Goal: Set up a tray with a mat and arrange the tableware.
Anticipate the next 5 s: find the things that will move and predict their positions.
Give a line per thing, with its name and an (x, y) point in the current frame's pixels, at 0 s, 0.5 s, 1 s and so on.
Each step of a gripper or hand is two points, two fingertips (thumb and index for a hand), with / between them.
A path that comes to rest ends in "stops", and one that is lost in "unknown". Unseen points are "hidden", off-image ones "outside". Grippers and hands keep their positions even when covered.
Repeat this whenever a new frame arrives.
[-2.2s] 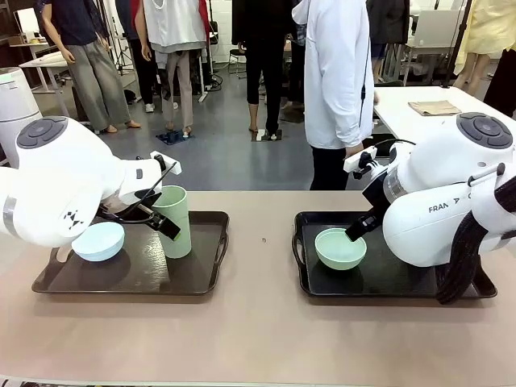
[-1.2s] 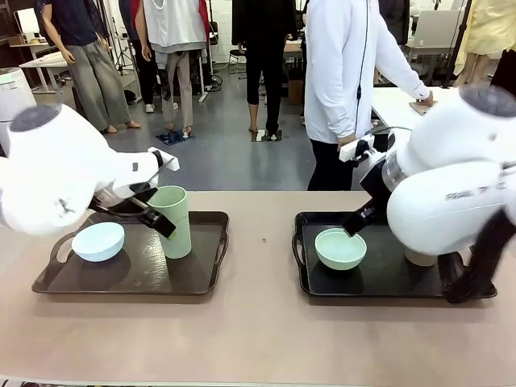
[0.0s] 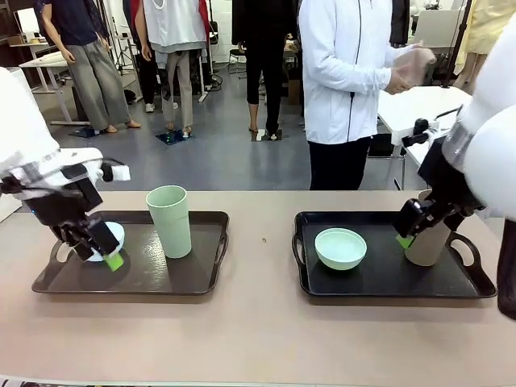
beige cloth mat: (414, 66) (379, 68) (339, 83) (342, 93) (368, 108) (397, 121) (403, 127) (396, 129) (376, 131) (358, 133) (357, 131)
hand on the left: (406, 74)/(411, 85) (368, 75)/(374, 93) (324, 79)/(322, 88) (325, 84)/(322, 95) (346, 95)/(342, 106) (377, 111)/(369, 120) (383, 116)/(374, 125) (368, 113)/(363, 122) (364, 104)/(365, 114) (364, 93)/(370, 105) (365, 87)/(372, 105)
hand on the right: (414, 48)/(427, 53) (382, 59)/(381, 68) (356, 69)/(355, 84) (361, 79)/(359, 96) (387, 92)/(384, 111) (421, 105)/(416, 126) (427, 108)/(425, 131) (423, 109)/(419, 133) (399, 104)/(399, 123) (376, 96)/(380, 112) (372, 90)/(377, 108)
robot's left gripper: (116, 265)/(91, 257) (111, 200)/(112, 220) (133, 213)/(144, 238) (125, 204)/(137, 229) (126, 205)/(138, 229) (126, 205)/(138, 229) (126, 205)/(138, 229) (126, 205)/(138, 229) (126, 205)/(138, 229) (145, 200)/(145, 215) (227, 194)/(195, 186)
robot's right gripper: (448, 226)/(404, 240) (501, 203)/(484, 177) (486, 212)/(493, 161) (509, 209)/(514, 158) (506, 210)/(512, 160) (507, 211)/(513, 160) (507, 211)/(513, 160) (507, 211)/(513, 160) (507, 211)/(513, 160) outside outside

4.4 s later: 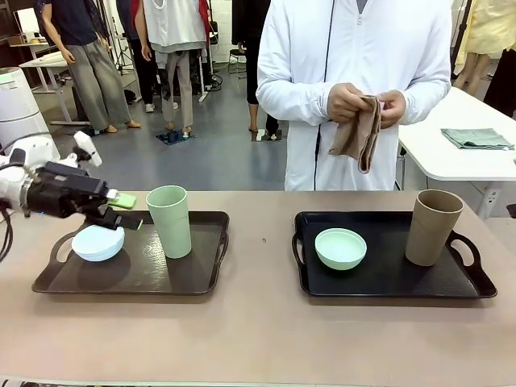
beige cloth mat: (358, 134) (357, 131) (356, 133) (366, 122) (359, 114) (350, 106) (348, 107) (352, 118) (351, 120) (350, 123) (352, 126)
hand on the left: (364, 94)/(370, 106) (365, 85)/(372, 105) (365, 91)/(371, 105) (343, 82)/(347, 91) (300, 69)/(304, 78) (319, 37)/(322, 44) (356, 22)/(360, 30) (378, 37)/(384, 48) (375, 44)/(379, 56) (372, 52)/(374, 64) (368, 59)/(371, 69)
hand on the right: (377, 98)/(381, 114) (372, 89)/(377, 107) (374, 95)/(377, 110) (397, 86)/(400, 96) (427, 111)/(419, 120) (413, 135)/(402, 146) (393, 113)/(384, 125) (384, 58)/(377, 69) (380, 54)/(378, 64) (377, 51)/(378, 60) (373, 60)/(374, 70)
robot's left gripper: (135, 205)/(141, 225) (213, 190)/(184, 186) (230, 195)/(198, 187) (230, 195)/(198, 187) (241, 201)/(207, 188) (287, 198)/(248, 193) (281, 202)/(242, 196) (293, 218)/(255, 215) (306, 215)/(267, 215) (310, 222)/(272, 221) (330, 235)/(291, 230)
robot's right gripper: (511, 210)/outside outside outside outside outside (512, 193)/outside outside (488, 197)/(513, 215) (470, 201)/(492, 222) (465, 201)/(484, 220) (441, 204)/(452, 220)

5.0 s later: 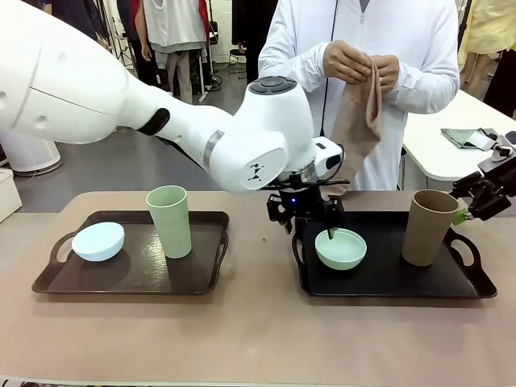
tall brown cup: (428, 227) (428, 227) (425, 230) (422, 233) (419, 233) (416, 232) (412, 233) stops
black tray: (392, 255) (392, 255) (392, 255) (392, 255) (392, 255) (392, 255) (392, 255) (400, 256) (408, 257) stops
beige cloth mat: (352, 126) (352, 131) (357, 117) (363, 103) (362, 100) (361, 96) (356, 98) (341, 100) (343, 107) (347, 112) (349, 112)
hand on the left: (368, 59)/(371, 69) (360, 60)/(360, 69) (327, 51)/(331, 60) (295, 41)/(302, 51) (302, 25)/(310, 30) (309, 8)/(318, 9) (323, 4)/(334, 7) (355, 12)/(363, 20) (365, 20)/(371, 30) (363, 24)/(370, 32) (362, 27)/(368, 35)
hand on the right: (373, 60)/(374, 70) (368, 62)/(366, 71) (408, 47)/(406, 56) (448, 32)/(446, 42) (451, 52)/(448, 61) (453, 72)/(450, 80) (449, 91)/(443, 103) (393, 45)/(386, 54) (368, 32)/(363, 38) (368, 33)/(362, 40) (371, 32)/(367, 39)
robot's left gripper: (330, 235)/(291, 230) (332, 236)/(294, 232) (331, 235)/(294, 232) (335, 237)/(299, 234) (338, 241)/(301, 238) (333, 238)/(298, 235) (326, 240)/(297, 238) (324, 241)/(299, 239) (323, 242)/(309, 241) (323, 238)/(317, 237) (319, 238)/(318, 238)
robot's right gripper: (441, 204)/(452, 220) (449, 214)/(467, 233) (441, 214)/(463, 234) (426, 222)/(450, 242) (421, 223)/(443, 243) (409, 223)/(428, 240) (403, 227)/(421, 242) (402, 227)/(419, 242) (405, 236)/(408, 239) (404, 231)/(414, 240) (403, 230)/(415, 241)

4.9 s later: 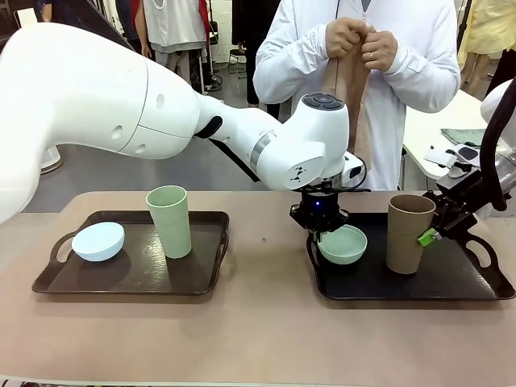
light green bowl: (342, 244) (352, 233) (361, 222) (367, 202) (365, 207) (368, 205) (368, 205) (368, 205) (368, 205) (368, 205) (366, 216)
tall brown cup: (409, 233) (422, 219) (436, 205) (465, 175) (464, 178) (464, 178) (464, 178) (464, 178) (464, 178) (464, 178) (458, 190)
beige cloth mat: (347, 113) (357, 106) (366, 99) (387, 95) (399, 135) (411, 228) (414, 252) (416, 267) stops
hand on the left: (364, 26)/(371, 33) (352, 34)/(357, 40) (340, 41)/(344, 48) outside (318, 103)/(322, 111) (324, 241)/(325, 251) (314, 253)/(315, 271) (298, 222)/(302, 239) (277, 157)/(286, 164) (281, 168)/(288, 173) (323, 156)/(328, 162)
hand on the right: (368, 33)/(364, 40) (384, 26)/(379, 35) (399, 20)/(395, 30) (451, 15)/(446, 28) (481, 94)/(476, 106) (493, 239)/(502, 252) outside outside (405, 148)/(401, 156) (381, 147)/(383, 154) (392, 138)/(397, 144)
robot's left gripper: (319, 239)/(318, 238) (319, 238)/(319, 238) (331, 227)/(330, 227) (336, 195)/(335, 195) (335, 200)/(334, 200) stops
robot's right gripper: (402, 228)/(419, 242) (405, 236)/(408, 239) (414, 214)/(433, 230) (454, 168)/(478, 191) (453, 172)/(476, 194) (453, 172)/(476, 194) (453, 172)/(476, 194) (453, 172)/(476, 194) (453, 172)/(476, 194) (453, 172)/(476, 194) (450, 176)/(474, 198)

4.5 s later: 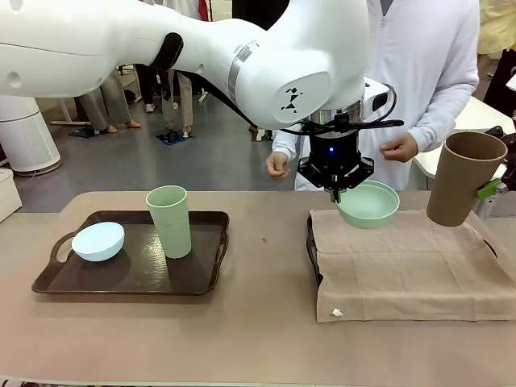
light green bowl: (368, 205) (366, 216) (364, 226) (362, 237) (360, 241) stops
tall brown cup: (464, 178) (458, 190) (452, 202) (446, 214) (445, 221) (445, 227) (453, 227) stops
grey-green cloth mat: (476, 139) (476, 139) (476, 139) (476, 139) (476, 139) (476, 138) (472, 132) (459, 107) (406, 88) (353, 69) (301, 58)
hand on the left: (281, 168)/(288, 173) (323, 156)/(328, 162) (365, 144)/(369, 151) (408, 132)/(410, 140) (449, 131)/(449, 144) (483, 132)/(481, 147) (487, 130)/(483, 142) (485, 106)/(481, 120) outside outside outside
hand on the right: (381, 147)/(383, 154) (392, 138)/(397, 144) (402, 129)/(411, 134) (413, 120)/(426, 123) (437, 115)/(449, 117) (456, 110)/(467, 112) outside (454, 83)/(460, 88) (405, 68)/(408, 75) (356, 54)/(355, 62) (308, 46)/(304, 56)
robot's left gripper: (337, 198)/(336, 198) (335, 201)/(334, 201) (333, 222)/(332, 222) (338, 231)/(337, 231) (349, 235)/(326, 233) (347, 234)/(328, 232) (347, 227)/(311, 225) (338, 213)/(300, 210) (327, 195)/(286, 188) (304, 185)/(262, 175) (311, 190)/(270, 179)
robot's right gripper: (453, 172)/(476, 194) (450, 176)/(474, 198) (437, 206)/(461, 229) (436, 208)/(456, 230) (434, 215)/(455, 238) (436, 213)/(458, 236) (463, 215)/(485, 233) (492, 194)/(510, 211) outside outside outside

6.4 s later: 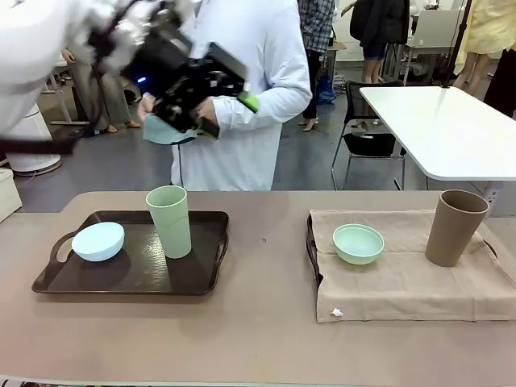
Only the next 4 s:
grey-green cloth mat: (170, 127) (124, 133) (114, 134) (118, 132) (119, 129) (120, 126) (125, 127) (129, 130) (131, 134)
hand on the left: (153, 105)/(152, 118) (101, 121)/(98, 133) (94, 121)/(88, 133) (97, 123)/(91, 135) (95, 114)/(88, 128) (95, 102)/(88, 116) (109, 85)/(101, 95) (122, 80)/(117, 91) (126, 83)/(119, 95)
hand on the right: (187, 106)/(185, 123) (139, 112)/(148, 127) (124, 112)/(136, 125) (125, 110)/(137, 123) (135, 111)/(145, 124) (148, 117)/(155, 130) (148, 115)/(153, 131) (122, 83)/(129, 103) (128, 88)/(128, 100)
robot's left gripper: (255, 109)/(220, 134) (263, 112)/(228, 135) (242, 63)/(223, 111) (122, 105)/(130, 160) (84, 112)/(92, 165) (91, 111)/(99, 164) (50, 105)/(62, 158) (60, 108)/(71, 161) (60, 108)/(71, 161)

